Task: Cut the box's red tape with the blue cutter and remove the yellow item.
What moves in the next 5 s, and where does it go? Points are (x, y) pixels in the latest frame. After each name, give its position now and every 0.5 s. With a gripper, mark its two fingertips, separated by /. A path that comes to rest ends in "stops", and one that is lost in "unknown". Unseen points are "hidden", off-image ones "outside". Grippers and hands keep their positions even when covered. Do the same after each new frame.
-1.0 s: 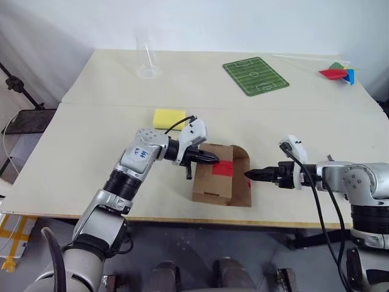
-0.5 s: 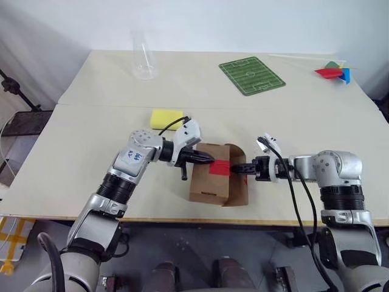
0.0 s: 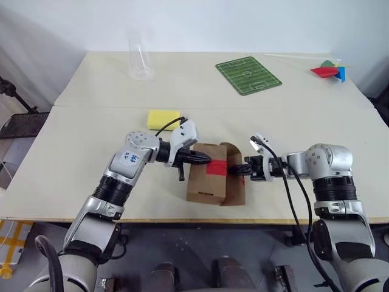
cardboard box with red tape: (216, 174) (249, 170) (281, 166) (275, 162) (260, 164) (254, 161) (254, 160) (258, 164) (255, 165) (260, 169) (268, 171)
yellow and white plush toy: hidden hidden hidden hidden hidden hidden hidden (226, 177) (224, 178) (244, 176) (266, 176)
left gripper: (211, 160)/(211, 158) (245, 165)/(244, 163) (279, 170)/(278, 168) (250, 162)/(249, 160) (229, 170)/(228, 169) (229, 151)/(227, 149) (240, 165)/(239, 164) (204, 179)/(202, 178) (188, 170)/(186, 162) (142, 177)/(134, 162) (167, 158)/(160, 136)
right gripper: (228, 171)/(228, 169) (255, 162)/(255, 161) (281, 154)/(282, 152) (279, 148)/(280, 147) (258, 149)/(258, 147) (255, 145)/(256, 143) (258, 144)/(258, 142) (281, 153)/(282, 151) (272, 155)/(272, 153) (293, 156)/(309, 131) (286, 176)/(301, 139)

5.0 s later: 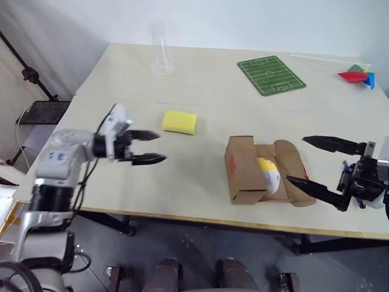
cardboard box with red tape: (268, 171) (263, 170) (263, 170) (255, 171) (273, 177) (270, 175) stops
yellow and white plush toy: (266, 176) (258, 174) (257, 173) (271, 172) (305, 182) (291, 178) (290, 166) (284, 146) (221, 138) (222, 139) (218, 136)
left gripper: (167, 158)/(160, 136) (264, 175)/(265, 146) (253, 177)/(255, 150) (215, 181)/(217, 156) (199, 187)/(198, 165) (181, 163)/(182, 137) (174, 164)/(177, 142) (173, 157)/(175, 141) (210, 150)/(207, 144) (216, 141)/(213, 137) (208, 135)/(205, 133)
right gripper: (286, 176)/(301, 139) (314, 176)/(340, 140) (312, 178)/(342, 144) (301, 174)/(328, 139) (295, 177)/(320, 144) (302, 183)/(326, 160) (295, 174)/(312, 159) (290, 154)/(298, 143) (232, 146)/(234, 135) (228, 150)/(230, 139) (224, 157)/(230, 133)

